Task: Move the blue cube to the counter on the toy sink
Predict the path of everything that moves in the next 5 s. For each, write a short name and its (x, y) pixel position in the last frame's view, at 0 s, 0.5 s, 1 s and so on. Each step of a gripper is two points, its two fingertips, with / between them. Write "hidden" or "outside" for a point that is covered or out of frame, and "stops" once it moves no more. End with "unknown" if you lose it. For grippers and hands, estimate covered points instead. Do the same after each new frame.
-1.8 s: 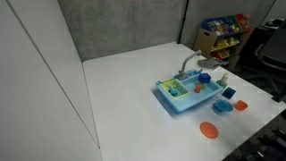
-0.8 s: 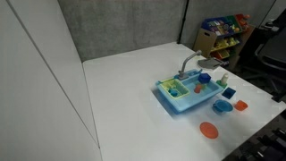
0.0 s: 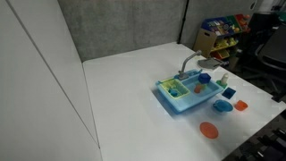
gripper: (250, 55)/(238, 58) (230, 61)/(217, 64) (221, 65)/(209, 67) (220, 65)/(207, 68) (215, 69)/(203, 72) (211, 71)/(200, 74) (211, 74)/(200, 76) (208, 78)/(200, 80) (205, 73)/(199, 74) (204, 76)/(198, 78) (205, 84)/(200, 86)

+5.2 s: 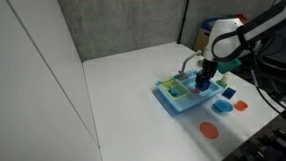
dark blue cube: (202, 85) (200, 88) (198, 91) (193, 94) (189, 96) (187, 98) stops
gripper: (205, 84)/(200, 87) (202, 87)/(197, 90) (200, 90)/(195, 94) (199, 91)/(194, 95) (192, 94)/(188, 98) (189, 96)/(185, 100) (191, 93)/(184, 100) (194, 90)/(187, 96) (206, 77)/(198, 83) (226, 61)/(217, 67) (253, 45)/(242, 50)

